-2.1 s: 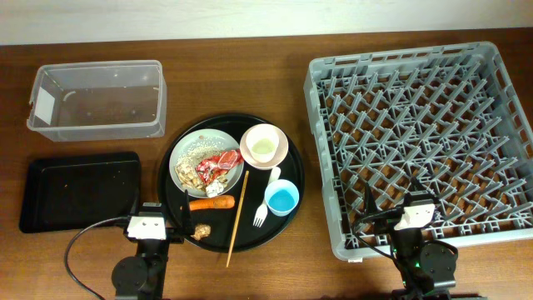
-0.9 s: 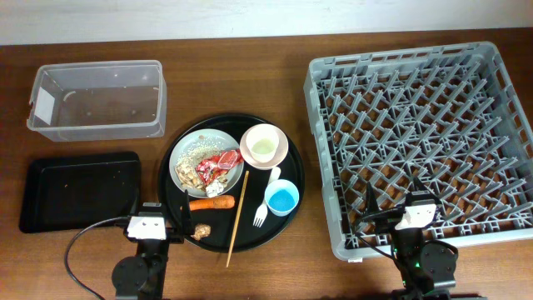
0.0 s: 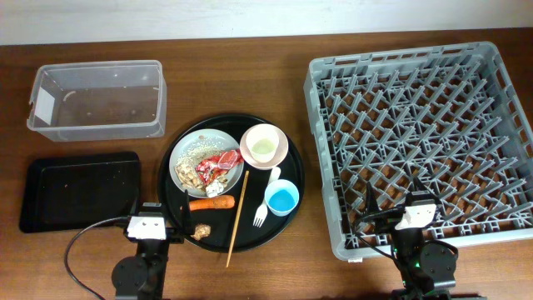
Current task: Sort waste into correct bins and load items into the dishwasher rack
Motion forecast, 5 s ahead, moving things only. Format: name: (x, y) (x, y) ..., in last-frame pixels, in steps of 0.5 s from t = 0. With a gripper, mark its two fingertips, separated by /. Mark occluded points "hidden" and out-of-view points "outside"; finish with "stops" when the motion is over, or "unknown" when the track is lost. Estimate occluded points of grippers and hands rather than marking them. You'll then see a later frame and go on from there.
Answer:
red wrapper: (218, 165) (218, 165) (218, 165) (218, 165) (218, 165) (218, 165) (218, 165) (218, 165) (221, 163) (180, 121) (139, 78)
robot's left gripper: (139, 190)/(184, 191) (139, 190)/(184, 191) (138, 189)/(184, 190) (148, 190)/(192, 195) (150, 177)/(194, 183) (154, 169)/(198, 176) (176, 158)/(213, 158) (194, 170)/(213, 169) (203, 169)/(205, 169) (183, 129)/(183, 129) (125, 97)/(127, 96)
robot's right gripper: (370, 184)/(413, 179) (370, 184)/(413, 179) (369, 184)/(412, 179) (370, 184)/(415, 179) (373, 171)/(420, 165) (365, 188)/(408, 180) stops

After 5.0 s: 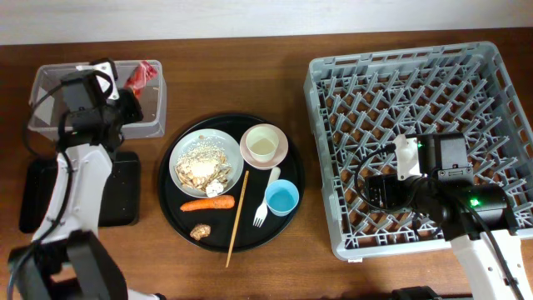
red wrapper: (139, 78) (150, 102) (150, 105) (150, 105) (150, 105) (150, 105) hidden (150, 105) stops
crumpled white paper: (216, 187) (216, 187) (216, 187) hidden hidden hidden (186, 114) hidden hidden (116, 123) (116, 123)
white cup: (262, 143) (262, 143) (262, 143) (262, 143) (262, 143) (262, 143) (262, 143) (262, 143) (262, 143) (265, 144) (254, 130)
robot's left gripper: (125, 97)/(127, 96) (144, 129)/(172, 121) (195, 189)/(221, 186) (207, 192)/(221, 191) (206, 193)/(217, 193) (211, 195)/(211, 195) (180, 127)/(180, 127) (125, 103)/(149, 96) (174, 101)/(192, 98) (249, 141)/(262, 143) (239, 125)/(239, 125)

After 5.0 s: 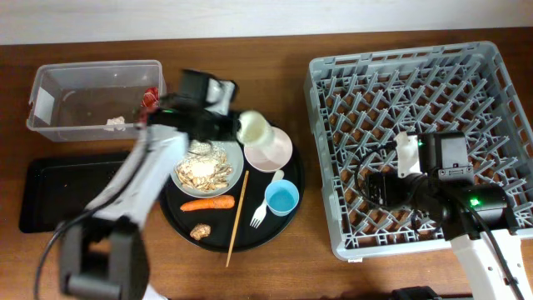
white cup: (254, 130) (275, 128) (302, 142) (313, 145) (322, 142) (376, 135) (430, 127) (462, 158) (494, 188) hidden hidden
robot's left gripper: (239, 125)/(239, 125) (255, 116)/(255, 116) (289, 135)/(289, 135) (297, 135)/(297, 135) (297, 134)/(297, 134) (260, 138)/(263, 138) (191, 150)/(193, 150) (189, 152)/(191, 152) (189, 152)/(191, 152) (189, 153)/(192, 152) (235, 164)/(243, 164)
robot's right gripper: (364, 184)/(407, 179) (321, 162)/(340, 139) (318, 165)/(328, 137) (311, 168)/(318, 143) (312, 163)/(318, 146) (319, 158)/(332, 148) (423, 145)/(446, 155) (494, 172)/(515, 190) (484, 175)/(518, 206) (448, 165)/(480, 190) (365, 165)/(404, 168)

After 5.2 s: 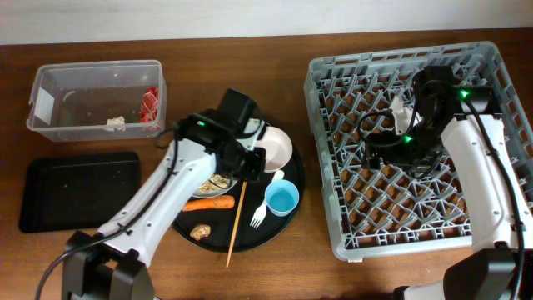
blue cup: (281, 197) (280, 197) (271, 162) (269, 112) (287, 117) (285, 116) (301, 114) (387, 101) (484, 126) (496, 144) (492, 148)
robot's left gripper: (252, 173)/(260, 174) (266, 191)/(271, 192) (251, 155)/(251, 155) (252, 109)/(252, 109) (268, 115)/(268, 115) (268, 115)/(268, 115) (252, 127)/(259, 126) (186, 136)/(197, 135) (180, 136)/(192, 136) stops
robot's right gripper: (363, 166)/(402, 168) (363, 167)/(402, 169) (363, 168)/(403, 170) (315, 140)/(329, 129) (292, 135)/(295, 117) (293, 133)/(294, 119) (294, 131)/(300, 121) (399, 111)/(419, 114) (496, 131)/(518, 144) (487, 142)/(511, 156) (475, 134)/(513, 157)

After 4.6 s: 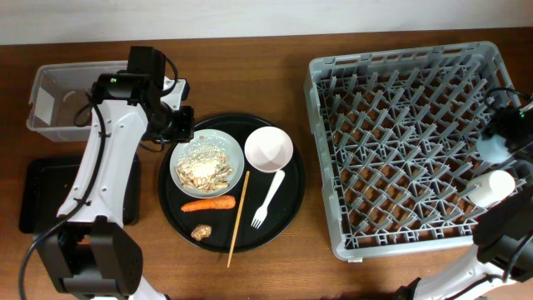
pink bowl: (268, 149) (268, 149) (268, 149) (268, 149) (268, 149) (268, 149) (268, 149) (272, 152) (342, 63) (442, 53) (486, 55)
robot's left gripper: (180, 137)/(192, 136) (180, 138)/(192, 137) (179, 138)/(193, 137) (178, 142)/(197, 140) (173, 148)/(194, 147) stops
robot's right gripper: (482, 137)/(517, 157) (474, 134)/(512, 158) (448, 129)/(486, 149) (329, 128)/(368, 121) (273, 132)/(301, 121) (279, 145)/(296, 140) (284, 145)/(292, 142) (296, 142)/(296, 142) (382, 57)/(382, 57) (524, 38)/(524, 38) (491, 63)/(492, 63)

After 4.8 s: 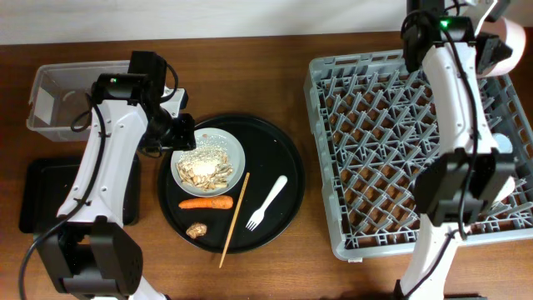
pink bowl: (502, 47) (462, 66) (438, 77) hidden hidden hidden hidden (412, 90) stops
grey plate with food scraps: (208, 162) (208, 162) (208, 162) (208, 162) (208, 162) (208, 162) (208, 162) (208, 162) (204, 163) (198, 162) (193, 161)
robot's left gripper: (173, 148)/(194, 147) (173, 148)/(194, 147) (173, 148)/(194, 147) (172, 148)/(195, 146) (173, 139)/(200, 138) (224, 145)/(249, 147) (234, 158)/(257, 158) (237, 162)/(255, 162) (236, 161)/(241, 161) (234, 163)/(234, 163) (227, 164)/(227, 164)
robot's right gripper: (507, 54)/(508, 54) (462, 73)/(462, 73) (423, 104)/(433, 102) (399, 95)/(439, 96) (338, 140)/(382, 138) (346, 157)/(388, 154) (368, 179)/(410, 182) stops

